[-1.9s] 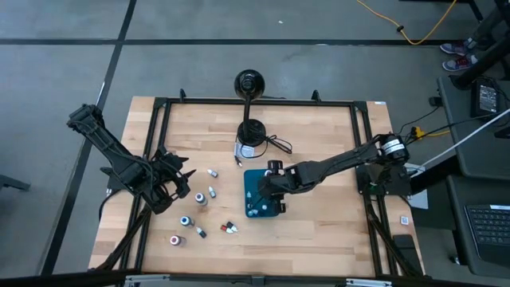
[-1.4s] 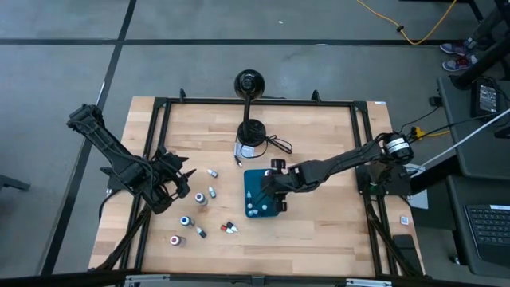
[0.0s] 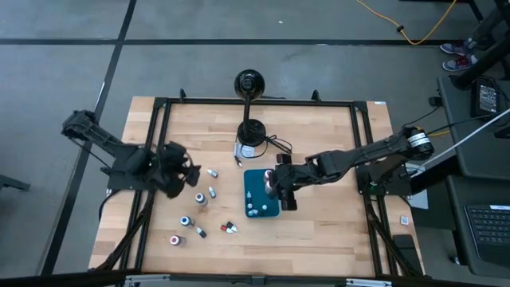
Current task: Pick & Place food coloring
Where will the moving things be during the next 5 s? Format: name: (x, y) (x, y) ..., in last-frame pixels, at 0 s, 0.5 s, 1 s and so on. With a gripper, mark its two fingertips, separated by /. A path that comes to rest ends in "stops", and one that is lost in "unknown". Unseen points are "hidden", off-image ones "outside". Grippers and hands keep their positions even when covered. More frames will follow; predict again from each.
robot's left gripper: (190, 159)/(202, 166) (191, 153)/(204, 151) (195, 165)/(209, 161) (195, 179)/(210, 171) (214, 174)/(226, 165) (218, 166)/(229, 157) (217, 168)/(228, 159) (216, 165)/(227, 156) (211, 167)/(222, 157) stops
robot's right gripper: (270, 194)/(269, 181) (274, 207)/(272, 194) (281, 192)/(281, 179) (278, 190)/(280, 177) (284, 187)/(287, 174) (300, 190)/(302, 177) (313, 193)/(313, 181) (317, 187)/(317, 176) (321, 175)/(321, 164) (322, 182)/(321, 171) (320, 180)/(318, 168)

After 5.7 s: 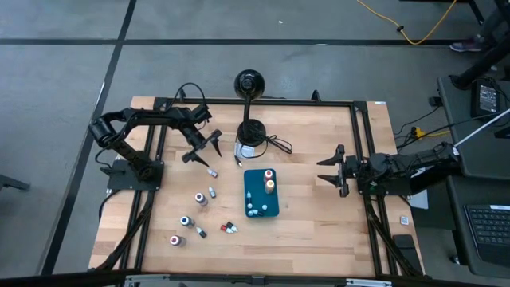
robot's left gripper: (211, 167)/(222, 157) (210, 167)/(222, 159) (207, 169)/(219, 161) (208, 174)/(219, 165) (204, 181)/(214, 171) (204, 180)/(214, 170) (207, 179)/(216, 169) stops

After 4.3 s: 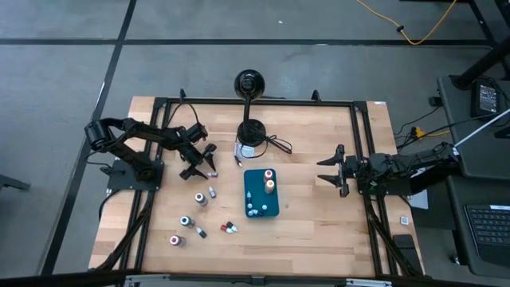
small food coloring bottle with white cap: (212, 175) (212, 175) (212, 175) (212, 175) (229, 152) (245, 138) hidden hidden hidden hidden hidden
robot's left gripper: (209, 179)/(216, 172) (210, 178)/(215, 172) (210, 177)/(214, 173) (211, 176)/(213, 174) (227, 152)/(229, 151) (251, 127)/(251, 128) (255, 150)/(255, 153) (267, 174)/(268, 177) (265, 193)/(266, 196) (263, 201)/(264, 204) (259, 200)/(260, 203)

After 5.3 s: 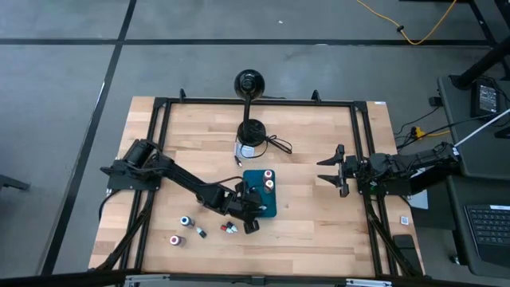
robot's left gripper: (261, 205)/(262, 208) (260, 208)/(261, 212) (261, 201)/(263, 210) (242, 175)/(250, 183) (216, 156)/(226, 159) (206, 167)/(217, 166) (207, 179)/(218, 176) (206, 188)/(217, 185) (208, 193)/(219, 189) (210, 191)/(218, 189) (215, 190)/(218, 188)

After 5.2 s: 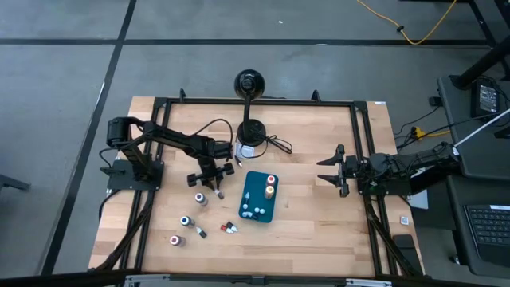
small food coloring bottle with white cap: (219, 194) (217, 195) (217, 195) (217, 195) (217, 195) (217, 192) (221, 180) hidden hidden hidden hidden
robot's left gripper: (216, 189)/(219, 188) (216, 189)/(219, 188) (212, 191)/(219, 189) (211, 195)/(220, 193) (215, 194)/(220, 193) (217, 192)/(220, 191) (223, 176)/(225, 176) (226, 169)/(228, 171) (244, 171)/(245, 173) (256, 191)/(257, 194) (261, 200)/(261, 203)

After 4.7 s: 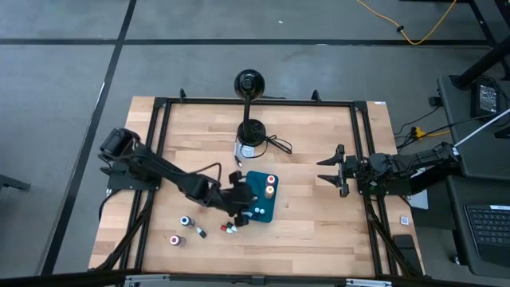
robot's left gripper: (258, 196)/(258, 199) (262, 202)/(263, 205) (263, 204)/(263, 207) (263, 202)/(264, 210) (256, 195)/(257, 207) (223, 196)/(226, 210) (216, 206)/(224, 216) (223, 214)/(224, 228) (213, 219)/(209, 234) (224, 234)/(218, 248) (230, 231)/(223, 244)

